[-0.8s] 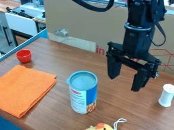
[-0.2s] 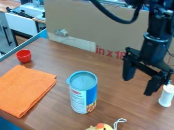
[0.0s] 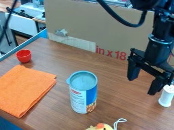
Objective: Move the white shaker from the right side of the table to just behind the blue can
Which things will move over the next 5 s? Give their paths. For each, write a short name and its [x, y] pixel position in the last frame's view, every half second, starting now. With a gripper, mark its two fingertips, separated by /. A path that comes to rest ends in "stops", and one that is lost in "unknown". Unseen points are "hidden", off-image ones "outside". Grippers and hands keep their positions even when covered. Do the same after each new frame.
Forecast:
white shaker: [167, 95] [167, 95] [167, 95] [167, 95] [167, 95] [167, 96] [163, 98] [152, 65] [114, 59] [77, 53] [68, 60]
black robot gripper: [131, 80]/[151, 94] [143, 82]/[162, 96] [152, 85]/[170, 101] [154, 89]/[172, 104] [156, 91]/[173, 105] [157, 92]/[173, 106] [154, 96]/[167, 106] [141, 64]/[157, 72] [105, 60]/[119, 64] [69, 55]/[82, 56] [60, 61]/[72, 63]

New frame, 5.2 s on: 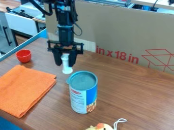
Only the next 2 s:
white shaker: [67, 64] [67, 69] [67, 71] stops
black robot gripper: [59, 65]/[71, 66] [60, 70]/[71, 71] [61, 69]/[74, 71] [66, 61]/[83, 64] [70, 53]/[92, 58]

